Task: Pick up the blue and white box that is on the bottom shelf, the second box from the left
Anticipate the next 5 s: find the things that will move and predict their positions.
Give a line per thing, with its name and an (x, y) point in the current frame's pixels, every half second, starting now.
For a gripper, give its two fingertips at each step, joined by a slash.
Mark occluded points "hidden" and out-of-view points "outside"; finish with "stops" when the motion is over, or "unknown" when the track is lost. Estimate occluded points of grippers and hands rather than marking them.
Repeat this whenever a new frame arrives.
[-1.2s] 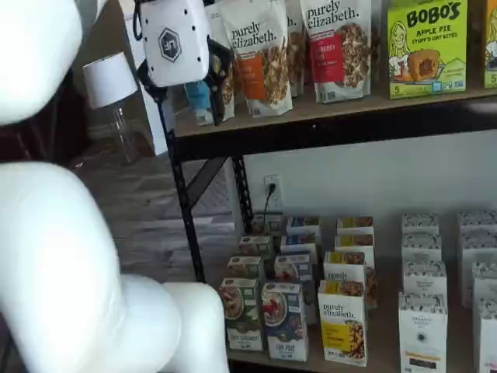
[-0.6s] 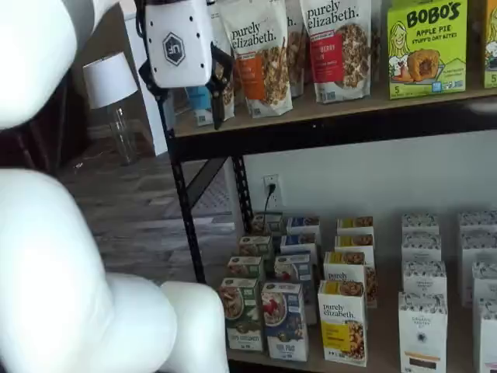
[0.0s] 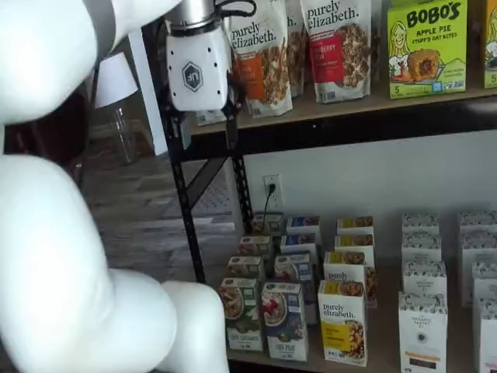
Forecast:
gripper: (188, 142)/(231, 142) (200, 164)/(240, 165) (208, 193)/(246, 193) (215, 213)/(250, 214) (224, 234)/(258, 234) (231, 252)/(263, 253) (235, 267)/(266, 267) (238, 280)/(268, 280) (243, 286)/(272, 286) (249, 289)/(278, 290) (256, 288)/(284, 289)

